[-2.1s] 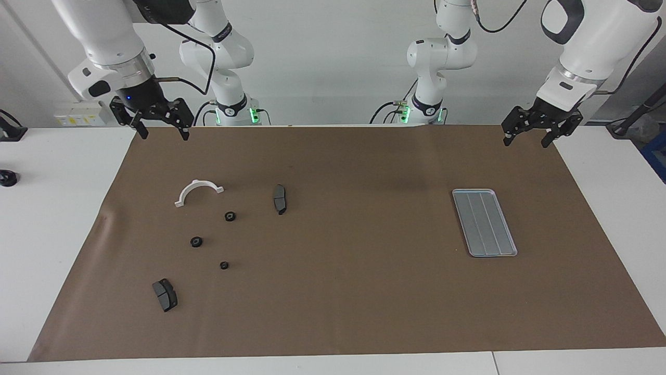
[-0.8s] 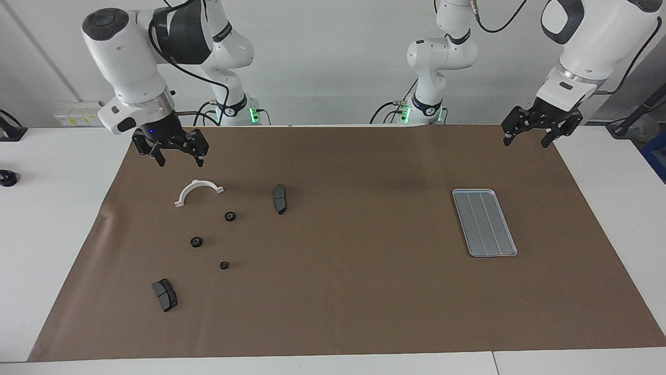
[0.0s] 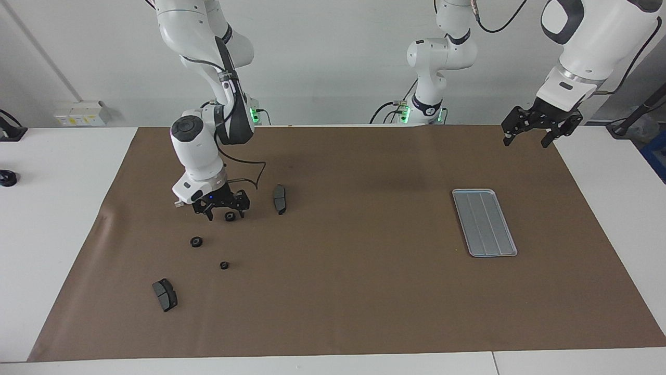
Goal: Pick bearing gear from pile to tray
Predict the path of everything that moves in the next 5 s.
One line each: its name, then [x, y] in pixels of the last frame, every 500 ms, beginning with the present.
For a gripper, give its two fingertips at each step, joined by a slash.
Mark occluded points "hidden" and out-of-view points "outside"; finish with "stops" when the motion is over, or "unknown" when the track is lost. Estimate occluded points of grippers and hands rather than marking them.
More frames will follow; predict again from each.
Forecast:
black bearing gear: [230, 217] [230, 217] [230, 217] [230, 217] [231, 215] [303, 207] [347, 218] stops
robot's left gripper: [509, 143]/[544, 144] [509, 143]/[544, 144] [509, 143]/[544, 144] [509, 143]/[544, 144] [509, 143]/[544, 144] [507, 143]/[543, 144] [501, 145]/[537, 147] [481, 146]/[518, 150] [486, 146]/[523, 150] [479, 149]/[516, 153] [427, 173]/[463, 180]
robot's right gripper: [212, 218]/[241, 216] [215, 218]/[243, 215] [219, 218]/[241, 215] [225, 218]/[236, 217] [226, 217]/[237, 216] [297, 207]/[308, 208] [342, 219]/[353, 221] [346, 220]/[357, 222] [338, 220]/[358, 223] [275, 229]/[307, 231] [199, 245]/[232, 237]

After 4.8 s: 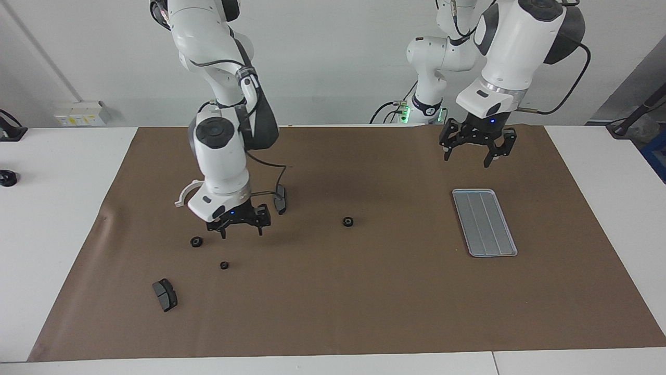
black bearing gear: [348, 222] [348, 222] [348, 222] [348, 222] [348, 222] [346, 220] [368, 223] [424, 227] [475, 229] [490, 225] [490, 224]
black bearing gear: [196, 242] [196, 242] [196, 242] [196, 242] [196, 242] [199, 242] [228, 233] [308, 218] [354, 216] stops
robot's left gripper: [448, 159]/[485, 165] [399, 192]/[433, 200] [358, 209]/[389, 215] [336, 220]/[364, 222] [335, 221]/[362, 223] [340, 221]/[351, 222] [360, 224]/[371, 224] [419, 228]/[430, 226] [473, 231]/[484, 229] [490, 227]/[500, 226] [490, 222]/[503, 220]
robot's right gripper: [225, 236]/[258, 233] [187, 246]/[217, 234] [184, 247]/[213, 235] [187, 246]/[207, 237] [190, 246]/[210, 238] [195, 245]/[205, 241] [221, 237]/[232, 234] [307, 217]/[318, 216] [352, 219]/[362, 219] [346, 220]/[362, 220] [295, 228]/[326, 230]

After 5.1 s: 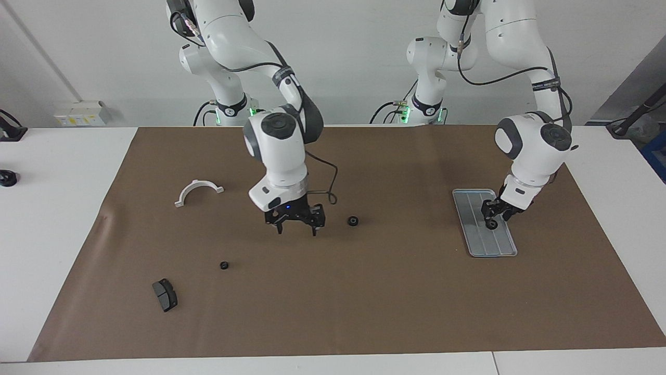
black bearing gear: [353, 221] [353, 221] [353, 221] [353, 221] [353, 221] [353, 221] [354, 220] [354, 220] [369, 218] [416, 220] [465, 222]
small black bearing gear: [224, 265] [224, 265] [224, 265] [224, 265] [226, 264] [230, 262] [271, 236] [290, 227] [298, 224] [325, 215] [342, 211]
robot's left gripper: [489, 222]/[505, 219] [480, 220]/[507, 217] [415, 218]/[445, 218] [357, 218]/[386, 217] [340, 220]/[368, 218] [342, 221]/[368, 219] [348, 222]/[359, 221] [348, 222]/[358, 221] [358, 222]/[368, 221] [410, 221]/[421, 221] [468, 224]/[479, 224]
robot's right gripper: [283, 232]/[314, 234] [224, 254]/[256, 254] [208, 268]/[238, 265] [219, 267]/[234, 265] [223, 267]/[230, 266] [224, 264]/[232, 264] [267, 237]/[275, 237] [287, 229]/[295, 229] [288, 227]/[296, 227] [328, 213]/[335, 214] [333, 212]/[348, 214]

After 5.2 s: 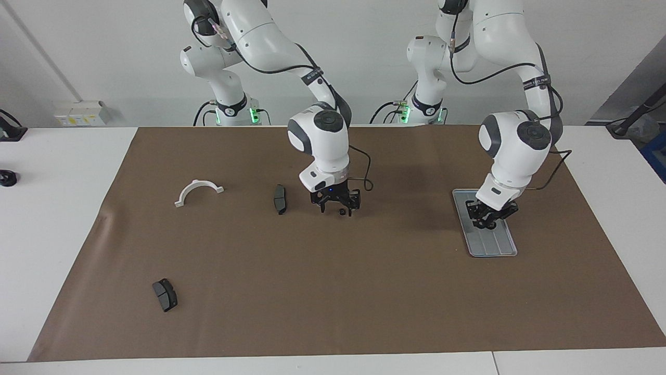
black bearing gear: [480, 223] [475, 213] [468, 207] stops
small black bearing gear: [342, 211] [342, 211] [342, 211] [342, 211] [342, 211] [342, 211] [342, 211] [343, 211] [345, 211] [349, 211] [380, 215]
robot's left gripper: [476, 224]/[487, 224] [472, 214]/[483, 214] [463, 205]/[484, 205] [452, 209]/[481, 209] [401, 209]/[431, 209] [349, 216]/[378, 216] [333, 213]/[361, 214] [330, 212]/[357, 213] [339, 214]/[348, 214] [343, 213]/[349, 213] [375, 217]/[382, 217]
robot's right gripper: [324, 212]/[349, 215] [248, 216]/[280, 220] [179, 178]/[214, 183] [122, 138]/[160, 141] [126, 134]/[163, 137] stops

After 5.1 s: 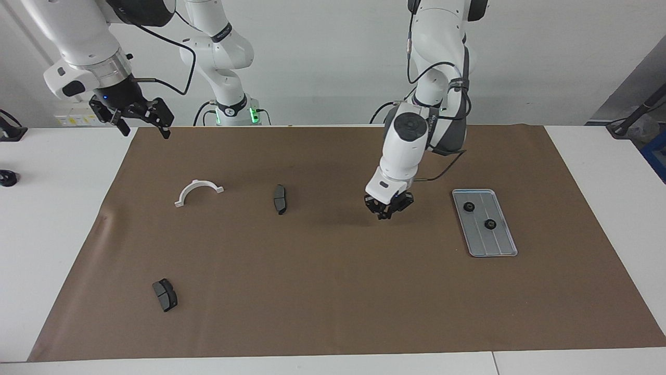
small black bearing gear: [384, 216] [445, 227] [478, 231] stops
robot's left gripper: [382, 218]/[389, 218] [450, 228]/[457, 228] [477, 232]/[484, 232] [479, 235]/[487, 234] [471, 234]/[498, 231] [474, 223]/[503, 221] [483, 203]/[514, 203] [485, 203]/[516, 203] [488, 202]/[520, 202] [493, 199]/[526, 199] [509, 191]/[544, 190]

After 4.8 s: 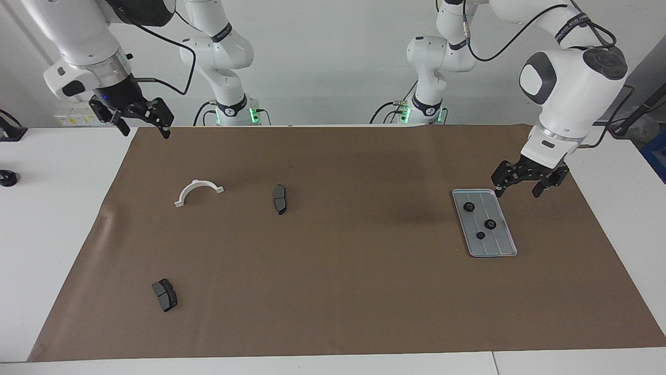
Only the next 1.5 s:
robot's left gripper: [501, 194]/[536, 194] [513, 180]/[548, 179] [506, 155]/[541, 156] [502, 140]/[537, 141]

